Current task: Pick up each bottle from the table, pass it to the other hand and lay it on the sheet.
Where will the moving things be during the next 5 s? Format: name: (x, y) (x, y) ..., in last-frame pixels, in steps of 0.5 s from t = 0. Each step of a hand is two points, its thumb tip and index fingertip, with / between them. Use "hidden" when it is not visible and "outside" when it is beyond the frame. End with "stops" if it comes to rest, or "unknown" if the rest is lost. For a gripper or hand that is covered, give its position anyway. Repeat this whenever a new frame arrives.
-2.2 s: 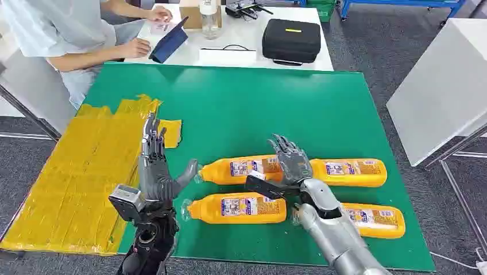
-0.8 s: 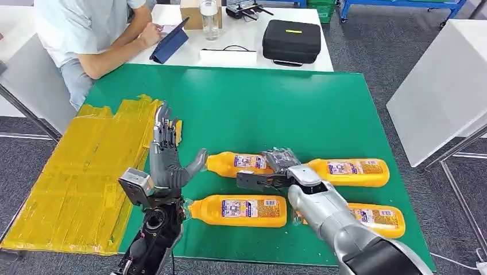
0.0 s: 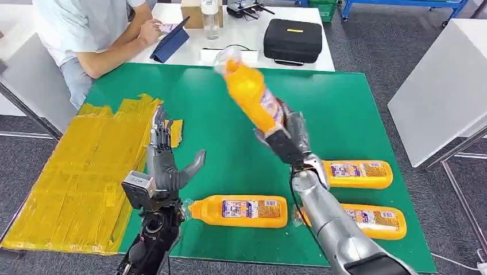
orange detergent bottle: (253, 97) (299, 89) (252, 105) (223, 124) (218, 129) (216, 130) (213, 131) (196, 118) (154, 98) (137, 110) (127, 130)
left robot hand: (204, 151)/(161, 106) (215, 142)/(185, 97) (227, 138)/(203, 94) (234, 148)/(212, 102) (236, 150)/(221, 100) (235, 148)/(222, 105) (234, 146)/(223, 109) (220, 128)/(197, 98) (175, 113)/(166, 75) (158, 125)/(155, 89) (150, 143)/(147, 113)
right robot hand: (256, 132)/(278, 100) (274, 125)/(306, 102) (243, 144)/(268, 114) (228, 164)/(245, 129) (225, 169)/(241, 135) (222, 170)/(239, 136) (218, 171)/(237, 137) (214, 185)/(224, 134) (215, 189)/(225, 128) (221, 195)/(226, 136) (228, 203)/(226, 148)

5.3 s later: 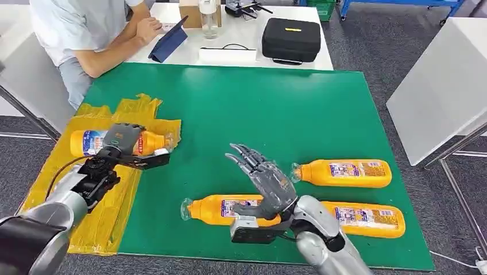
orange detergent bottle: (120, 142) (127, 151) (129, 150) (140, 149) (140, 144) (146, 124) (175, 61) (177, 62) (177, 62) (178, 59) (178, 58)
orange detergent bottle: (237, 211) (237, 211) (237, 211) (235, 200) (235, 201) (236, 202) (238, 194) (241, 179) (241, 175) (277, 132) (300, 113)
left robot hand: (145, 153)/(142, 127) (149, 160)/(148, 131) (151, 160)/(148, 126) (164, 131)/(145, 91) (180, 116)/(157, 72) (194, 105)/(169, 57) (203, 109)/(178, 57) (208, 116)/(183, 60) (213, 122)/(187, 63) (223, 139)/(200, 79) (230, 153)/(215, 96)
right robot hand: (233, 207)/(226, 155) (245, 214)/(225, 171) (245, 214)/(224, 173) (251, 226)/(221, 189) (253, 224)/(230, 186) (256, 221)/(240, 183) (258, 214)/(249, 176) (256, 201)/(252, 167) (255, 197)/(253, 165) (270, 170)/(293, 137) (281, 157)/(314, 125)
human hand on the left: (157, 21)/(165, 28) (161, 21)/(169, 24) (163, 23)/(174, 25) (129, 39)/(135, 48) (124, 89)/(125, 105) (131, 119)/(131, 138) (167, 67)/(178, 76) (141, 33)/(144, 41) (153, 32)/(159, 40) (158, 26)/(164, 34) (158, 22)/(164, 28)
human hand on the right: (149, 24)/(154, 30) (149, 25)/(154, 31) outside (94, 65)/(99, 72) (93, 64)/(96, 72) (93, 62)/(96, 71) (98, 61)/(101, 69) (94, 70)/(98, 76) outside outside outside

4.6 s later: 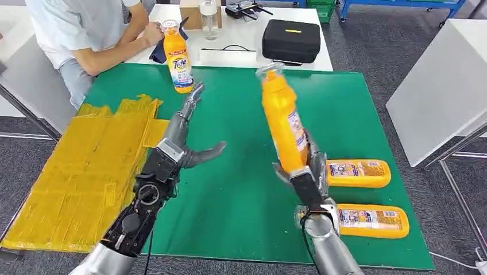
orange detergent bottle: (285, 122) (304, 111) (253, 128) (228, 136) (222, 138) (219, 141) (193, 125) (166, 109) (140, 93) (138, 111) (136, 128)
left robot hand: (225, 144)/(202, 83) (231, 155)/(218, 99) (235, 155)/(217, 109) (236, 157)/(225, 114) (236, 160)/(237, 117) (234, 160)/(231, 122) (206, 144)/(204, 106) (179, 127)/(177, 90) (151, 110)/(150, 74) (148, 127)/(150, 93) (145, 143)/(149, 112)
right robot hand: (274, 164)/(303, 131) (283, 155)/(317, 124) (249, 175)/(272, 135) (232, 183)/(250, 140) (226, 185)/(243, 141) (224, 187)/(240, 142) (247, 177)/(274, 126) (270, 166)/(308, 110) (294, 156)/(342, 94) (301, 151)/(351, 93) (308, 147)/(359, 91)

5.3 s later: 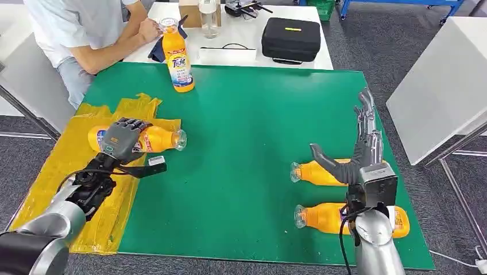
orange detergent bottle: (135, 139) (153, 136) (167, 135) (166, 136) (149, 113) (128, 84) (136, 66) (151, 51) (154, 48) stops
orange detergent bottle: (343, 173) (343, 173) (343, 173) (343, 173) (343, 173) (343, 173) (343, 172) (343, 170) (339, 160) (334, 147) (333, 129)
left robot hand: (143, 153)/(149, 124) (143, 155)/(149, 120) (146, 150)/(147, 110) (163, 117)/(137, 74) (173, 108)/(137, 59) (181, 105)/(139, 50) (183, 106)/(142, 50) (184, 108)/(143, 52) (184, 112)/(144, 58) (184, 117)/(145, 65) (186, 120)/(147, 69)
right robot hand: (312, 144)/(364, 90) (307, 144)/(356, 91) (304, 146)/(345, 93) (308, 153)/(321, 99) (329, 161)/(333, 117) (356, 170)/(354, 138) (355, 176)/(352, 147) (348, 181)/(344, 152) (343, 174)/(342, 146) (338, 163)/(341, 136) (334, 148)/(343, 123)
human hand on the left: (155, 21)/(161, 29) (155, 21)/(161, 29) (153, 20)/(159, 28) (144, 14)/(149, 22) (130, 31)/(135, 46) (114, 54)/(119, 77) (126, 59)/(135, 82) (145, 61)/(158, 79) outside outside outside
human hand on the right: outside outside outside (91, 68)/(96, 74) (94, 65)/(98, 72) (98, 62)/(101, 70) (97, 62)/(101, 69) (95, 63)/(99, 70) (116, 46)/(121, 51) (141, 24)/(149, 27) (162, 6)/(172, 8)

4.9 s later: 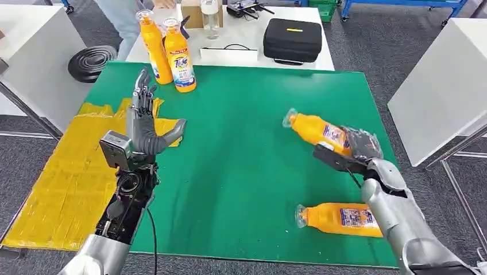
orange detergent bottle: (330, 137) (348, 99) (331, 88) (277, 103) (240, 113) (221, 118) (213, 119) (205, 121) (163, 111) (135, 103) (161, 113)
left robot hand: (184, 120)/(145, 70) (192, 121)/(155, 68) (207, 126)/(179, 72) (228, 131)/(217, 77) (237, 131)/(221, 86) (237, 135)/(230, 86) (230, 135)/(222, 92) (223, 134)/(215, 99) (184, 118)/(165, 92) (158, 110)/(121, 87) (171, 129)/(162, 100)
right robot hand: (335, 154)/(340, 128) (329, 122)/(354, 104) (306, 114)/(337, 99) (259, 132)/(288, 112) (231, 144)/(254, 117) (218, 150)/(237, 117) (213, 152)/(232, 118) (209, 153)/(227, 118) (223, 145)/(243, 96) (254, 139)/(279, 82) (282, 143)/(311, 86)

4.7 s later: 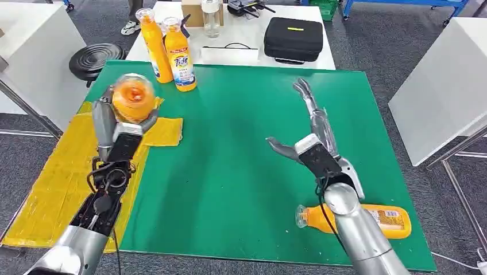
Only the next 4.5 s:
orange detergent bottle: (134, 101) (179, 121) (172, 130) (144, 139) (109, 147) (114, 145) stops
left robot hand: (156, 112)/(113, 87) (181, 141)/(195, 109) (175, 149)/(189, 118) (151, 157)/(165, 128) (125, 158)/(132, 133) (136, 154)/(142, 122) (147, 142)/(151, 105) (149, 112)/(139, 77) (175, 109)/(152, 60) (190, 113)/(160, 55)
right robot hand: (267, 139)/(295, 83) (292, 146)/(322, 88) (304, 151)/(335, 94) (309, 166)/(341, 113) (309, 169)/(339, 115) (303, 185)/(316, 132) (319, 204)/(320, 153) (379, 230)/(376, 177) (382, 232)/(383, 189) (370, 224)/(369, 188)

